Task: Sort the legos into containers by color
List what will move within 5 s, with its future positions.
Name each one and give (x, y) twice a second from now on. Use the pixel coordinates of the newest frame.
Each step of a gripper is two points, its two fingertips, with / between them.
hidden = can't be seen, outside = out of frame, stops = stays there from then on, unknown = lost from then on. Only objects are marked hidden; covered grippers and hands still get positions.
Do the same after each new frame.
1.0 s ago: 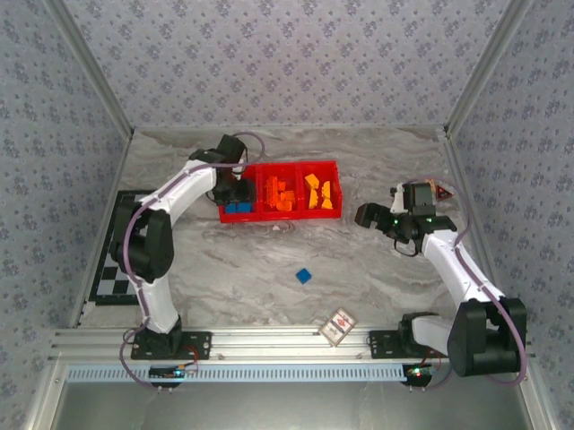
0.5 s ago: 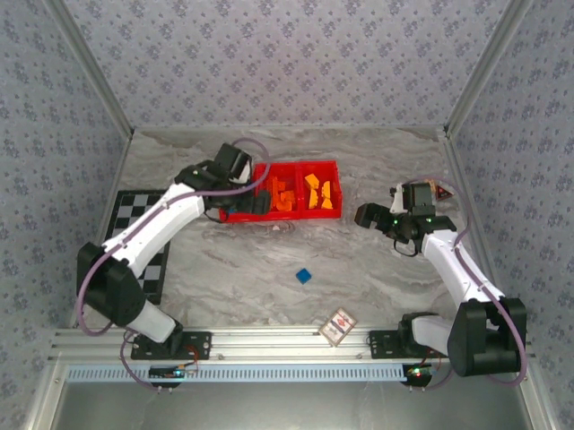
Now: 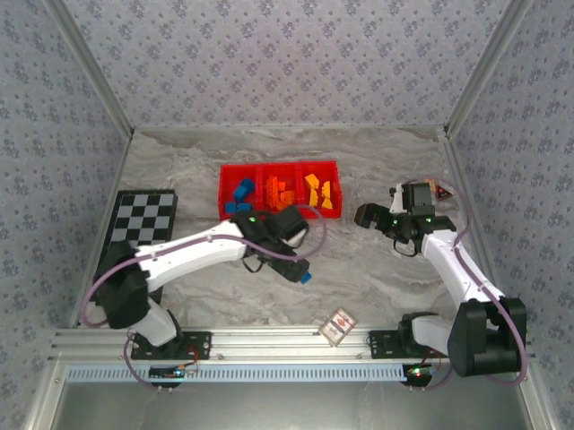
robot's left gripper: (270, 249)/(297, 269) (303, 266)/(321, 292) (294, 263)/(311, 283) (292, 266)/(307, 281) (294, 271)/(308, 284) (293, 274)/(302, 283) (274, 264)/(282, 269) (219, 202)/(229, 202) (221, 186)/(230, 184) (233, 168)/(242, 166) (226, 174)/(237, 173)

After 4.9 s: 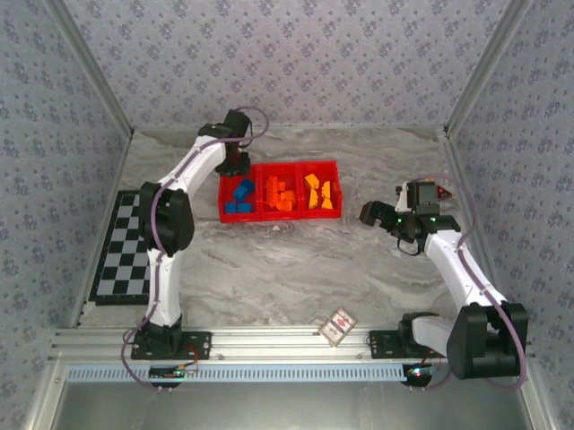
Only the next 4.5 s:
robot's left gripper: (230, 173)/(239, 173) (224, 173)/(241, 174) (207, 157)/(240, 156) (185, 192)/(217, 190) (158, 208)/(193, 203) (158, 216)/(192, 212) (162, 210)/(192, 207) stops
robot's right gripper: (365, 215)/(392, 227) (365, 215)/(392, 227) (364, 215)/(390, 227) (328, 191)/(359, 183) (402, 201)/(435, 207) (385, 209)/(416, 212) (387, 203)/(419, 207) (390, 203)/(422, 207) (390, 204)/(421, 207) (385, 203)/(416, 206)

